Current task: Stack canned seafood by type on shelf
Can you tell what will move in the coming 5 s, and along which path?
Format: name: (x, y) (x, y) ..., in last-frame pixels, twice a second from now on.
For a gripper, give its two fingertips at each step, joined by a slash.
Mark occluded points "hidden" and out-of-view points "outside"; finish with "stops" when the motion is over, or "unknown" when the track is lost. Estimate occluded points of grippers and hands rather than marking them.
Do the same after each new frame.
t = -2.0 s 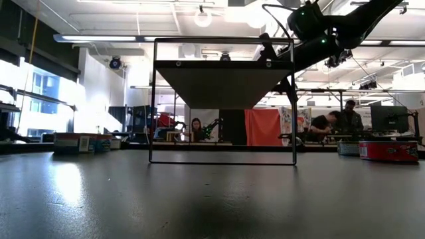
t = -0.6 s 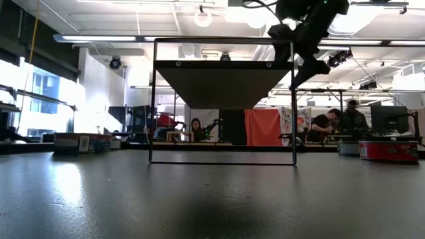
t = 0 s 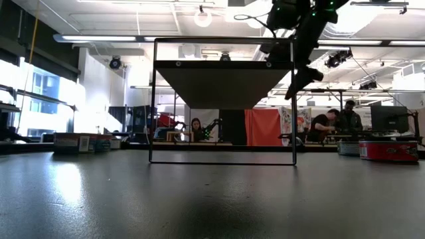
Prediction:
red tuna can: (388, 151) (388, 151) (388, 151) (388, 151) (388, 151) (393, 151) (411, 153) (387, 159) (258, 166) (238, 165) (237, 165)
left gripper: outside outside outside outside outside outside outside outside outside (137, 75)/(141, 72) (203, 124)/(207, 119)
right gripper: (260, 80)/(286, 99) (253, 79)/(275, 97) (274, 68)/(281, 76) (344, 85)/(347, 87) (382, 125)/(386, 125) (386, 140)/(390, 140) (411, 140)/(416, 140) (392, 138)/(395, 138) (292, 127)/(299, 126) (365, 106)/(369, 104) (316, 163)/(309, 157)

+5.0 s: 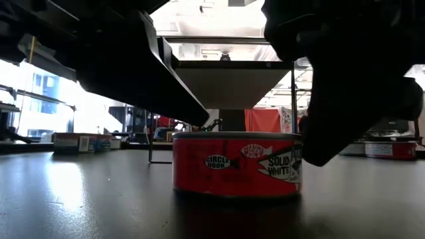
red tuna can: (237, 165) (224, 164) (199, 118) (223, 120) (247, 123) (258, 125) (247, 125) hidden hidden hidden (244, 61)
left gripper: (203, 124)/(207, 119) (190, 137)/(193, 134) (149, 133)/(156, 126) outside outside outside outside outside outside outside outside
right gripper: (316, 163)/(309, 157) (299, 160)/(292, 155) (224, 56)/(220, 50) (241, 55)/(241, 49) (258, 54)/(261, 49) (262, 65)/(273, 66) (248, 111)/(257, 109) outside outside outside (232, 60)/(251, 76)

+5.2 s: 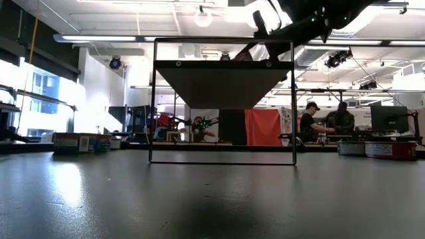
right gripper: (232, 60)/(251, 76) (239, 62)/(252, 78) (238, 62)/(252, 78) (238, 62)/(252, 78) (234, 61)/(252, 78) (230, 59)/(254, 78) (237, 62)/(259, 78) (239, 61)/(262, 75) (237, 63)/(261, 77) (249, 66)/(272, 79) (296, 75)/(315, 79)

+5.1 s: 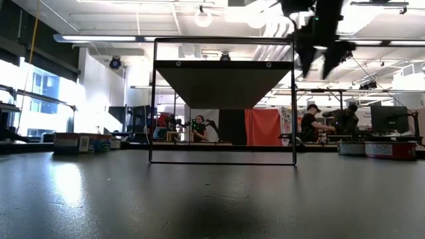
green tuna can: (355, 148) (355, 148) (355, 148) (343, 149) (357, 151) (382, 155) (296, 163) (218, 165) (201, 165) (197, 162) (177, 146)
left gripper: outside outside outside outside outside outside outside outside (161, 103)/(166, 96) (158, 137)/(162, 133) (122, 144)/(128, 138)
right gripper: (305, 76)/(323, 79) (343, 129)/(347, 129) (352, 140)/(355, 140) (338, 141)/(343, 141) (352, 141)/(357, 141) (377, 140)/(385, 140) (288, 136)/(297, 136) (289, 147)/(290, 144) (360, 167)/(350, 160) (282, 179)/(274, 173) outside

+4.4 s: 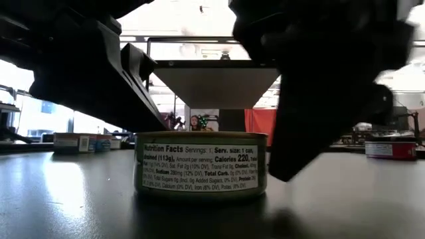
green tuna can: (201, 165) (181, 149) (162, 134) (150, 122) (164, 121) (171, 121) (192, 112) (194, 72) (196, 32) (211, 6) (262, 32)
left gripper: (165, 135)/(169, 132) (129, 142)/(135, 137) (92, 149)/(101, 141) (84, 142)/(93, 133) (169, 92)/(174, 88) outside outside outside outside outside outside
right gripper: (282, 179)/(274, 173) outside outside outside outside outside (207, 50)/(212, 51) outside outside outside (257, 19)/(267, 26)

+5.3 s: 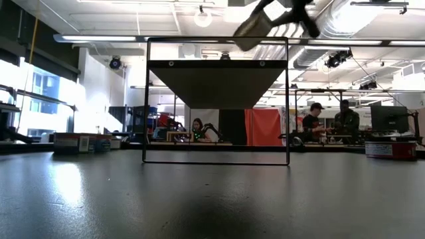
green tuna can: (252, 31) (251, 53) hidden hidden hidden hidden hidden hidden hidden hidden hidden
right gripper: (251, 15)/(269, 27) (244, 42)/(261, 56) (242, 49)/(260, 66) (242, 51)/(260, 71) (241, 53)/(260, 75) (241, 51)/(260, 74) (251, 36)/(266, 55) (264, 29)/(268, 30) (266, 13)/(271, 14) (278, 5)/(280, 8) (306, 32)/(309, 34)

